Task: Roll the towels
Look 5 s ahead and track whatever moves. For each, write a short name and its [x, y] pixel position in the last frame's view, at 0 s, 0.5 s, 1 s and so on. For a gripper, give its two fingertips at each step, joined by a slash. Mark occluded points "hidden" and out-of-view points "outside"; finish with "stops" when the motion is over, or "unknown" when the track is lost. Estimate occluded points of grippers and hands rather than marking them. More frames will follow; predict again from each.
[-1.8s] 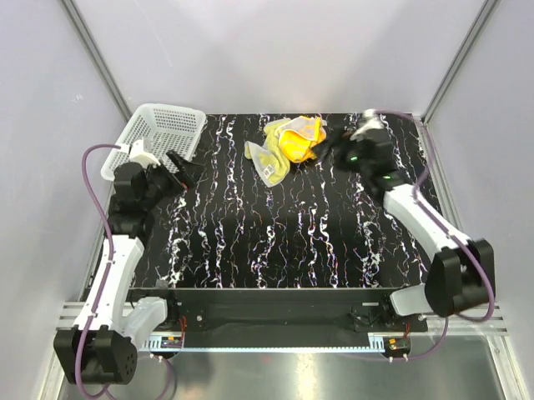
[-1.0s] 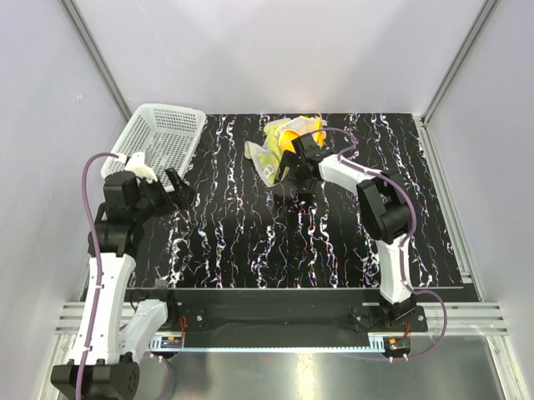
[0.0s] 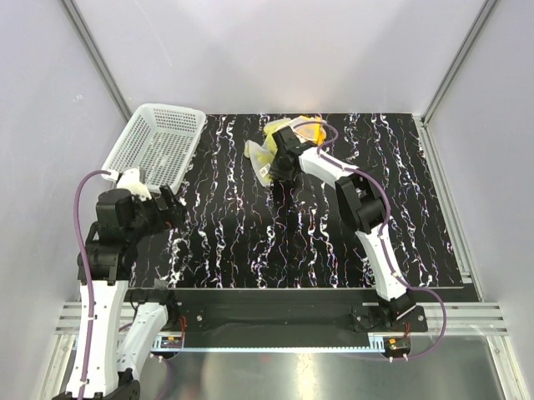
yellow and grey towel: [270, 152] [269, 164] [262, 206] [264, 225] [270, 229] [270, 229] [270, 229] [263, 223] [241, 232] [228, 243] [228, 243]
robot's left gripper: [156, 214]/[185, 208] [156, 215]/[185, 208] [163, 217]/[191, 210] [185, 229]/[208, 220] [233, 231]/[258, 229] [267, 214]/[288, 216] [282, 222]/[282, 222] [244, 216]/[244, 216] [185, 241]/[185, 241] [181, 246]/[181, 246] [182, 248]/[182, 248]
robot's right gripper: [273, 178]/[273, 178] [267, 106]/[267, 106] [273, 239]/[273, 239] [256, 263]/[281, 259] [296, 231]/[323, 236] [301, 234]/[327, 238] [305, 234]/[332, 238] [284, 203]/[310, 205] [235, 173]/[257, 173] [239, 182]/[255, 186] [228, 196]/[235, 196]

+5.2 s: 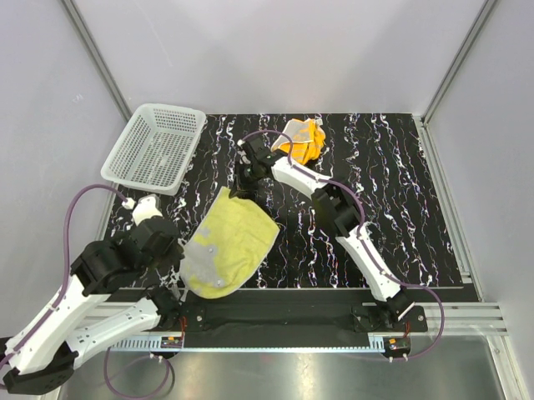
yellow and grey towel: [228, 243] [248, 239] [270, 229] [277, 232] [279, 227] stops
robot's left gripper: [182, 248]/[182, 248] [187, 232]/[187, 232] [193, 210]/[193, 210] [209, 189]/[209, 189] [195, 198]/[222, 193] [200, 239]/[223, 228] [198, 243]/[215, 228] [198, 261]/[216, 244] [200, 258]/[214, 246] stops
robot's right gripper: [232, 198]/[232, 198] [303, 198]/[303, 198] [348, 204]/[348, 204] [349, 207]/[353, 209] [338, 196]/[365, 204] [329, 231]/[353, 243] [337, 233]/[359, 248] [339, 245]/[360, 261] [341, 252]/[356, 264] [343, 256]/[355, 266] [346, 262]/[355, 271]

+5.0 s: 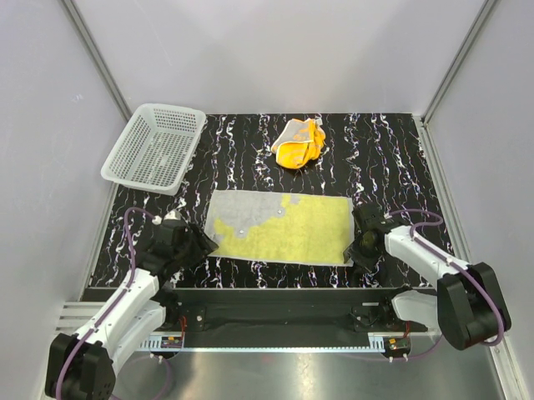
yellow and grey towel: [279, 227] [279, 227] [279, 226] [279, 225] [279, 224] [279, 224] [278, 217] [279, 210] [280, 208] stops
robot's left gripper: [201, 256]/[216, 246] [203, 255]/[217, 246] [197, 256]/[216, 243] [206, 249]/[214, 243] [212, 249]/[212, 249] [209, 244]/[209, 244] [204, 220]/[204, 220] [203, 206]/[203, 206] [210, 192]/[210, 192] [213, 191]/[213, 191] [202, 181]/[224, 168]
robot's right gripper: [347, 262]/[355, 270] [352, 260]/[352, 260] [352, 255]/[352, 255] [352, 249]/[352, 249] [352, 249]/[352, 249] [353, 248]/[353, 248] [349, 221]/[349, 221] [352, 204]/[352, 204] [351, 200]/[351, 200] [347, 188]/[363, 198] [354, 183]/[372, 194]

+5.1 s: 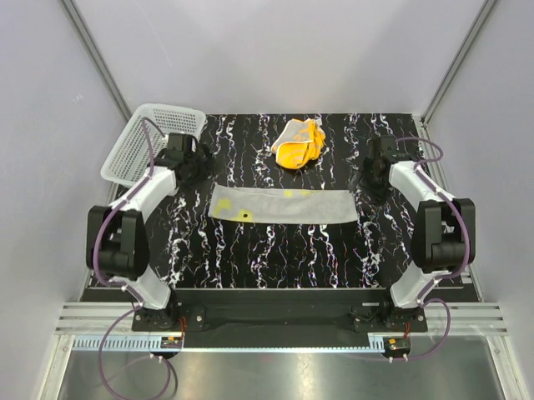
robot's left gripper: [200, 186]/[222, 172] [213, 229]/[236, 218] [223, 220]/[243, 208] [224, 187]/[243, 175] [215, 185]/[235, 174] [225, 178]/[248, 170] [235, 194]/[260, 188] [250, 206]/[274, 204] [288, 224]/[309, 231] [308, 243]/[328, 260] [310, 250]/[325, 265]
robot's right gripper: [352, 192]/[370, 202] [346, 205]/[361, 214] [351, 220]/[354, 222] [316, 246]/[318, 247] [314, 251]/[332, 261] [321, 246]/[336, 255] [323, 244]/[328, 247] [328, 249]/[328, 249] [331, 248]/[331, 248] [328, 243]/[328, 243] [328, 245]/[328, 245]

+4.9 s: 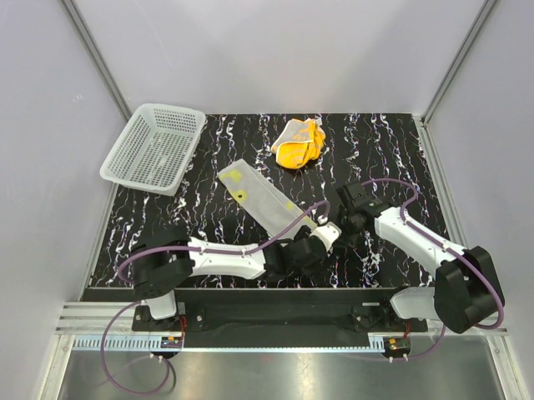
robot's left gripper: [308, 251]/[326, 268] [313, 252]/[327, 268] [308, 252]/[310, 255] [308, 254]/[312, 258] [310, 255]/[313, 258] [313, 258]/[313, 258] [304, 263]/[304, 263] [301, 258]/[301, 258] [303, 260]/[303, 260] [307, 258]/[307, 258] [307, 257]/[307, 257]
robot's right gripper: [328, 244]/[328, 244] [327, 245]/[327, 245] [326, 244]/[326, 244] [326, 244]/[326, 244] [326, 244]/[326, 244] [324, 243]/[326, 244] [321, 230]/[325, 232] [321, 224]/[325, 226] [313, 243]/[325, 248] [310, 252]/[322, 258] [306, 245]/[315, 251]

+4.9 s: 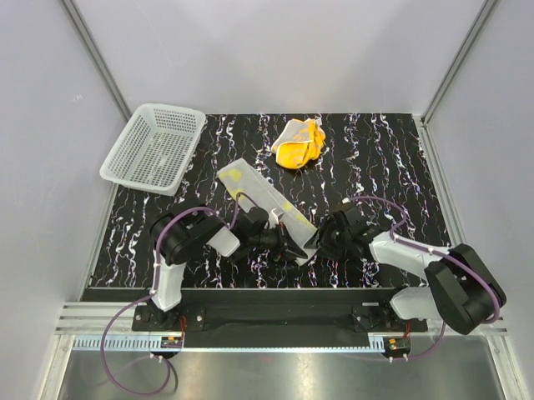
robot's left gripper: [307, 257]/[307, 256] [304, 259]/[306, 258] [279, 246]/[297, 246] [299, 253]/[315, 268] [306, 262]/[315, 273] [309, 269]/[310, 270] [309, 267]/[310, 269] [312, 264]/[312, 265] [307, 258]/[307, 259] [303, 257]/[303, 257] [302, 256]/[303, 256]
robot's right gripper: [306, 246]/[316, 252] [311, 249]/[312, 249] [319, 253]/[320, 253] [321, 254]/[321, 254] [321, 255]/[321, 256] [319, 256]/[320, 256] [316, 251]/[327, 256] [321, 240]/[341, 249] [316, 242]/[332, 251] [308, 242]/[323, 252] [310, 243]/[319, 250]

